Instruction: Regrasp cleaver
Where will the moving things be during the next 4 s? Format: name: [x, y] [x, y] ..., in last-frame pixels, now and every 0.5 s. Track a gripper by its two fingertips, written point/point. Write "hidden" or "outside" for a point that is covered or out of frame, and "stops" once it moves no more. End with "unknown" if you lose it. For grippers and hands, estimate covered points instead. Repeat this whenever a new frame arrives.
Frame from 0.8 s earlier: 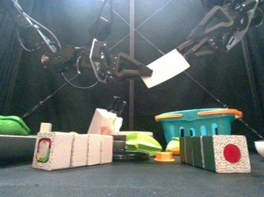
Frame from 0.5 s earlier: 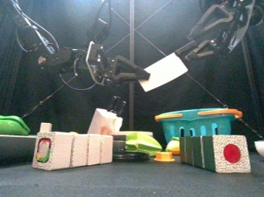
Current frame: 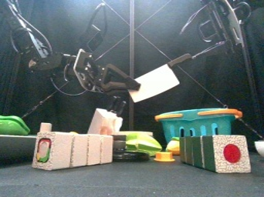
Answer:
right gripper: [181, 34]/[192, 58] [195, 32]/[207, 51] [193, 40]/[189, 61] [188, 46]/[184, 65] [183, 51]/[180, 67] [182, 52]/[180, 64] [180, 58]/[180, 63] [178, 62]/[178, 65] [184, 72]/[183, 73]

